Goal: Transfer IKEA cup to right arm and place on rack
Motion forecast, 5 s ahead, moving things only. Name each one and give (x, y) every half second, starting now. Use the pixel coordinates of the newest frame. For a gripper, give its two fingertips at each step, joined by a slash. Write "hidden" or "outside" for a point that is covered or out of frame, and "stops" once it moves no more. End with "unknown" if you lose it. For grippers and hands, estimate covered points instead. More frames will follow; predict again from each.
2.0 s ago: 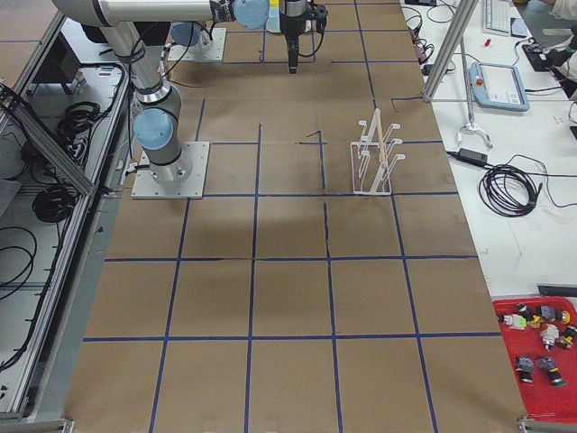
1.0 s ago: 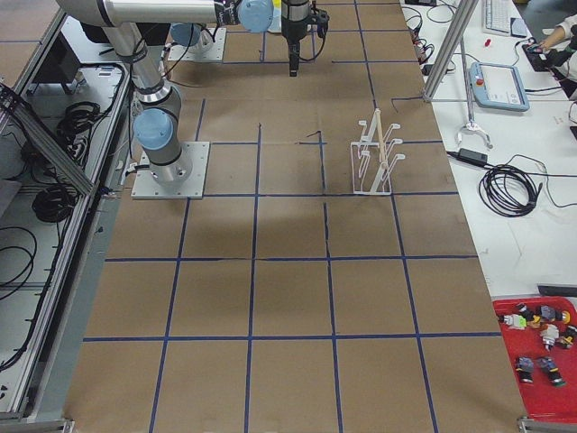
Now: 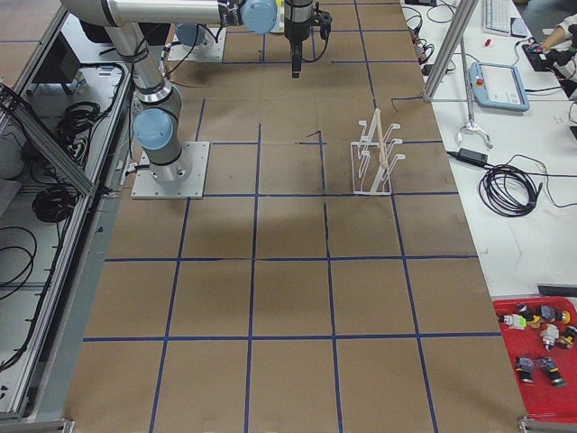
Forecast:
robot's left gripper: outside outside outside/(302, 2) (304, 10)/(304, 20) (302, 15)/(302, 24) (301, 16)/(301, 25) (302, 20)/(302, 23) (302, 17)/(302, 17) outside outside outside
robot's right gripper: (295, 58)/(295, 77) (295, 59)/(295, 78) (295, 59)/(295, 77) (295, 59)/(295, 77) (295, 59)/(295, 77) (295, 59)/(295, 77) (294, 60)/(294, 78) (295, 59)/(295, 78) (295, 59)/(294, 77) (318, 42)/(314, 64) (342, 26)/(332, 51)

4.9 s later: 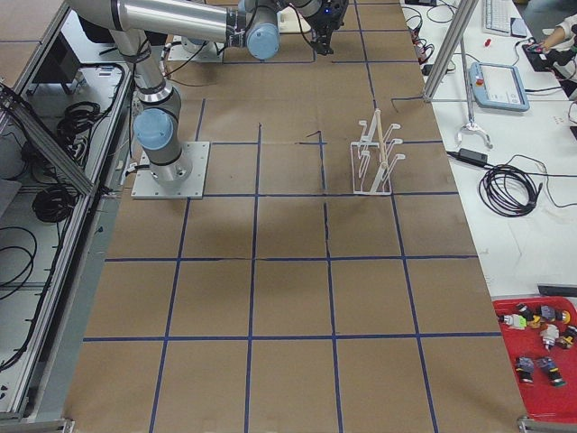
white cup: hidden hidden hidden (352, 11) (345, 24) (341, 30) (339, 33) stops
robot's left gripper: outside outside outside (346, 11)/(346, 11) (338, 22)/(338, 22) (331, 29)/(330, 29) stops
robot's right gripper: (342, 27)/(332, 52) (347, 14)/(333, 40) (346, 8)/(333, 34) (332, 13)/(320, 37) (331, 13)/(317, 37) (333, 24)/(318, 46) (339, 29)/(324, 50) (345, 30)/(330, 51) (348, 30)/(332, 51) stops

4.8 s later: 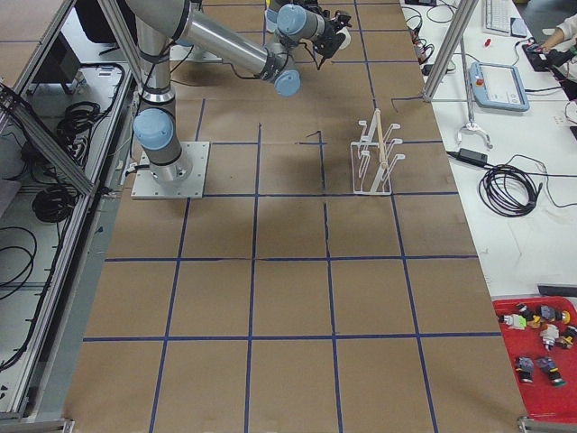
white cup: (340, 37) (340, 37) (340, 37) (340, 37) (342, 38) (363, 49) (383, 60) (403, 71) (413, 85) (406, 106) (400, 119)
robot's left gripper: (330, 31)/(329, 31) (330, 31)/(330, 31) (331, 31)/(330, 31) (337, 30)/(329, 31) (344, 21)/(329, 24) (350, 10)/(337, 13) (357, 9)/(351, 14) (359, 4)/(360, 12) outside/(339, 7) outside outside
robot's right gripper: (350, 27)/(335, 47) (350, 30)/(335, 49) (349, 32)/(338, 47) (349, 32)/(338, 46) (351, 32)/(340, 47) (365, 37)/(358, 55) (390, 51)/(390, 69) (417, 63)/(422, 76) (421, 88)/(427, 100) (412, 108)/(416, 121) (406, 110)/(410, 122)

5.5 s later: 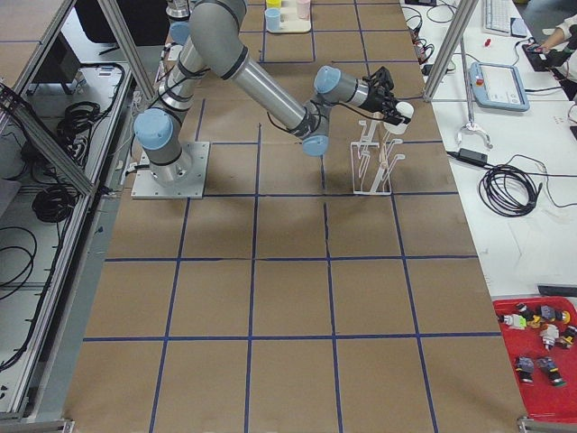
white cup: (398, 118) (395, 129) (392, 136) stops
robot's left gripper: outside outside outside outside outside outside outside outside (274, 4)/(275, 13) (271, 15)/(271, 24) (271, 17)/(271, 24)
robot's right gripper: (404, 104)/(410, 121) (408, 90)/(414, 108) (406, 54)/(407, 79) (390, 28)/(389, 55) (373, 21)/(370, 48) (362, 15)/(359, 42) (358, 17)/(354, 44) stops

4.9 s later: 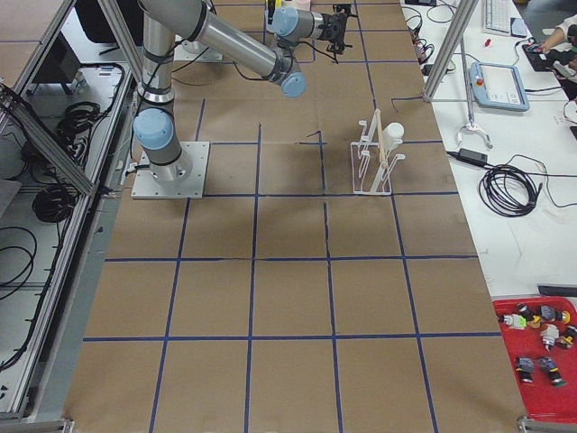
light blue cup: (272, 20) (272, 20) hidden hidden hidden hidden hidden (364, 11) (364, 18) (364, 23) (364, 23)
robot's left gripper: (271, 16)/(271, 24) (272, 20)/(272, 21) (280, 2)/(280, 3) outside outside outside outside (356, 14)/(355, 14) (356, 24)/(355, 24) stops
robot's right gripper: (357, 19)/(352, 45) (360, 21)/(355, 48) (366, 27)/(359, 54) (363, 37)/(355, 64) (361, 37)/(353, 64) (361, 37)/(353, 64) (361, 37)/(352, 64) (361, 37)/(352, 63) (360, 34)/(350, 59) (357, 29)/(346, 54) (356, 23)/(345, 47)

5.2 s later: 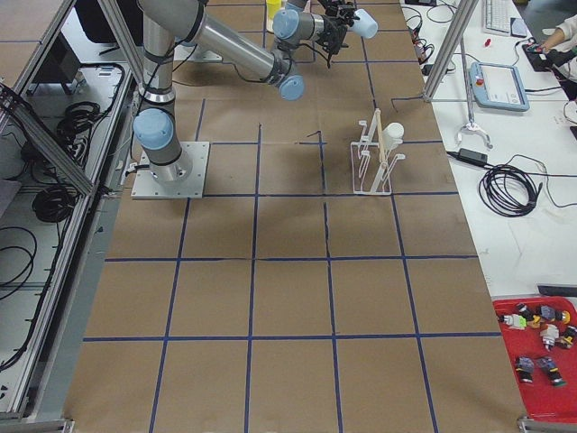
light blue cup: (363, 23) (363, 25) (364, 26) (364, 26) (365, 27) (365, 27) (365, 27) (368, 28) (381, 32) (394, 37) (406, 41)
robot's left gripper: (355, 25)/(354, 25) (354, 25)/(354, 25) (354, 25)/(354, 25) (354, 25)/(354, 25) (354, 25)/(354, 25) (354, 25)/(354, 25) (356, 24)/(353, 24) (362, 19)/(350, 21) (361, 10)/(347, 13) outside/(362, 1) outside
robot's right gripper: (358, 21)/(348, 45) (365, 19)/(353, 42) (372, 20)/(360, 42) (373, 18)/(361, 40) (374, 17)/(362, 39) (374, 18)/(363, 37) (373, 19)/(365, 35) (373, 19)/(365, 35) (374, 18)/(365, 35) (389, 23)/(381, 40) (412, 35)/(410, 56)

